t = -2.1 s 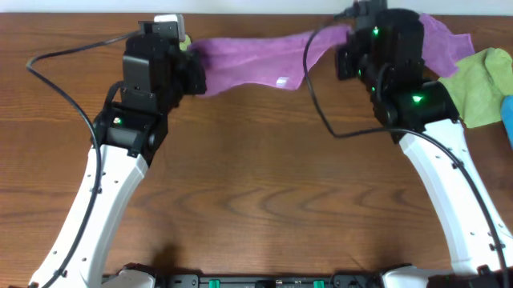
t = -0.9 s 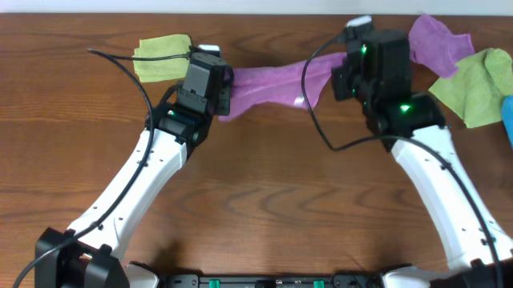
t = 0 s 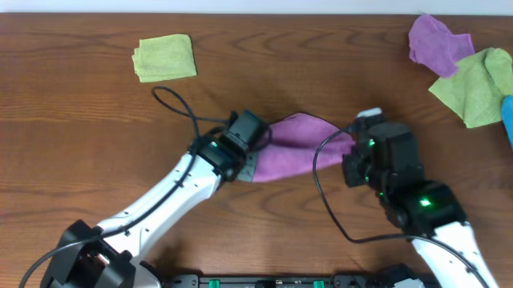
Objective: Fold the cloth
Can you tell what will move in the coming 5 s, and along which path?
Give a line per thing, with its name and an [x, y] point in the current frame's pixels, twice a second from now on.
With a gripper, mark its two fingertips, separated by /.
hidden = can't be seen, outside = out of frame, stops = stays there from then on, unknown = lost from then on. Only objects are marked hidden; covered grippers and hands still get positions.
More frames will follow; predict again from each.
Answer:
purple cloth: [298, 147] [293, 168] [291, 173] [289, 179] [289, 181] [289, 181] [285, 180] [281, 179] [273, 176] [264, 172] [262, 172]
robot's left gripper: [237, 161]/[237, 161] [242, 193]/[242, 193] [239, 209]/[241, 209] [222, 187]/[254, 193] [217, 155]/[246, 156] [239, 161]/[266, 162] [258, 166]/[262, 166] [252, 168]/[253, 168] [251, 162]/[252, 162] [233, 156]/[237, 156] [212, 146]/[223, 148]
robot's right gripper: [354, 148]/[354, 148] [346, 181]/[346, 181] [334, 199]/[347, 199] [315, 177]/[353, 174] [313, 161]/[348, 156] [311, 157]/[346, 151] [314, 158]/[334, 154] [311, 163]/[321, 160] [311, 162]/[311, 162] stops

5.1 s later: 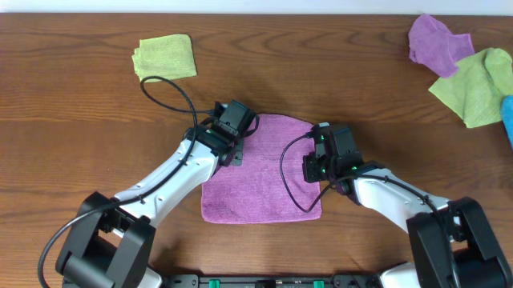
purple cloth: [262, 172] [264, 172] [264, 172] [262, 170] [241, 161] [230, 154] [236, 162] [245, 172] [248, 160] [257, 99] [250, 99]
robot's left gripper: [215, 146]/[228, 148] [217, 144]/[235, 147] [231, 144]/[247, 146] [237, 146]/[238, 146] [211, 125]/[213, 125] [215, 125]/[216, 125] [234, 145]/[235, 145] [245, 155]/[246, 155] [247, 143]/[248, 143] [233, 70]/[234, 71] [228, 133]/[229, 133]
robot's right gripper: [308, 161]/[308, 161] [307, 161]/[307, 161] [307, 161]/[307, 161] [307, 161]/[307, 161] [306, 162]/[306, 162] [292, 156]/[306, 153] [294, 137]/[310, 134] [283, 131]/[295, 128] [285, 121]/[285, 121] [291, 59]/[291, 59] [267, 141]/[295, 117]

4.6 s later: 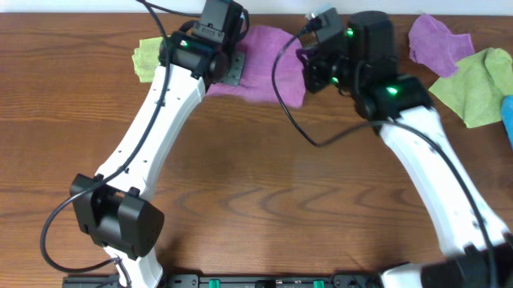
purple cloth: [255, 67] [249, 111] [243, 155] [243, 162] [242, 164] stops
robot's left gripper: [223, 66]/[224, 66] [227, 147]/[228, 147] [227, 154]/[228, 154] [234, 158]/[234, 158] [236, 161]/[240, 162] [206, 137]/[238, 153] [208, 165]/[240, 174] [218, 174]/[247, 179] [220, 152]/[250, 158] [211, 154]/[240, 161] [219, 165]/[244, 167]
robot's right gripper: [300, 53]/[300, 53] [261, 152]/[290, 126] [273, 145]/[304, 123] [284, 161]/[301, 150] [290, 165]/[292, 164] stops

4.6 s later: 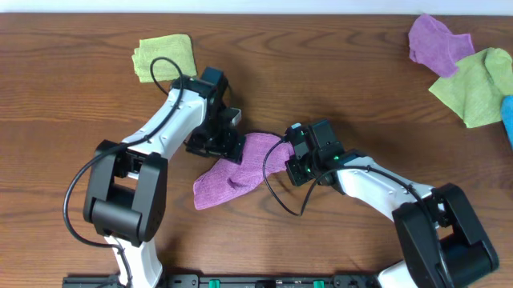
purple cloth: [242, 169] [243, 166] [244, 164] [246, 167] [255, 184] [261, 183] [267, 179] [275, 174] [285, 168] [284, 158] [240, 136]
robot's left gripper: [211, 156]/[240, 163] [222, 165]/[245, 167] [236, 170]/[237, 170] [236, 161]/[238, 161] [255, 197]/[256, 197] [253, 198]/[255, 199] [265, 203]/[274, 207] [258, 195]/[284, 204] [272, 183]/[300, 189] [276, 183]/[301, 185] [217, 158]/[249, 162]
robot's right gripper: [290, 166]/[290, 166] [290, 166]/[290, 166] [290, 166]/[290, 166] [290, 166]/[290, 166] [300, 157]/[300, 157] [304, 151]/[304, 151] [317, 145]/[317, 145] [330, 139]/[330, 139] [337, 112]/[337, 112] [325, 123]/[353, 123] [331, 97]/[361, 96]

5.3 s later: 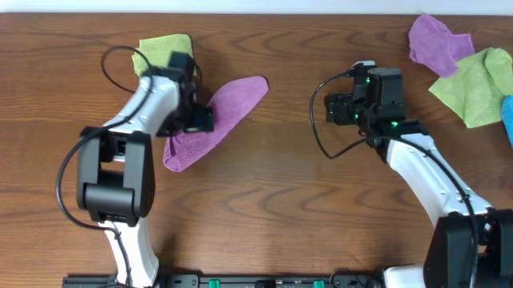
purple cloth: [213, 122] [215, 124] [214, 124] [213, 124] [214, 124] [219, 128] [232, 144] stops
robot's left gripper: [174, 133]/[208, 130] [207, 123]/[241, 127] [188, 122]/[222, 124] [194, 131]/[228, 132] [190, 130]/[223, 132] [217, 138]/[218, 138] [243, 164]/[271, 168] [258, 185]/[279, 191] [250, 161]/[275, 170] [222, 158]/[249, 166] [222, 142]/[244, 157]
robot's right gripper: [326, 98]/[355, 97] [315, 103]/[343, 99] [316, 108]/[343, 105] [316, 119]/[343, 116] [316, 121]/[343, 118] [316, 121]/[343, 118] [316, 119]/[343, 115] [316, 117]/[343, 114] [315, 119]/[344, 115] [314, 128]/[343, 124] [315, 134]/[343, 130]

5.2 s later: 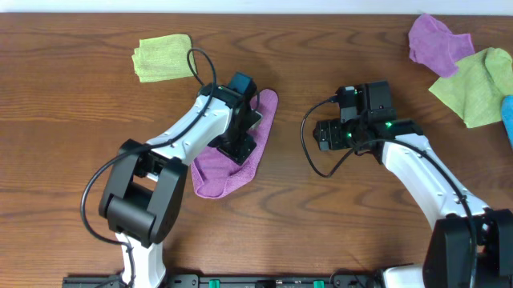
purple cloth: [233, 146] [233, 146] [233, 146] [234, 146] [232, 146] [235, 154] [246, 166] [256, 174] [265, 181] [275, 189] [275, 192]
robot's left gripper: [222, 145]/[243, 160] [228, 141]/[244, 153] [234, 149]/[239, 153] [230, 159]/[230, 159] [226, 151]/[226, 151] [250, 180]/[250, 180] [279, 209]/[284, 214] [308, 229]/[328, 255] [304, 222]/[329, 255] [257, 201]/[284, 230] [237, 192]/[268, 211]
robot's right gripper: [315, 133]/[344, 129] [314, 128]/[343, 124] [314, 124]/[343, 119] [314, 124]/[343, 119] [313, 118]/[342, 113] [311, 113]/[341, 107] [349, 100]/[379, 102] [362, 94]/[387, 99] [359, 95]/[384, 99] [352, 105]/[376, 108] [351, 109]/[362, 109]

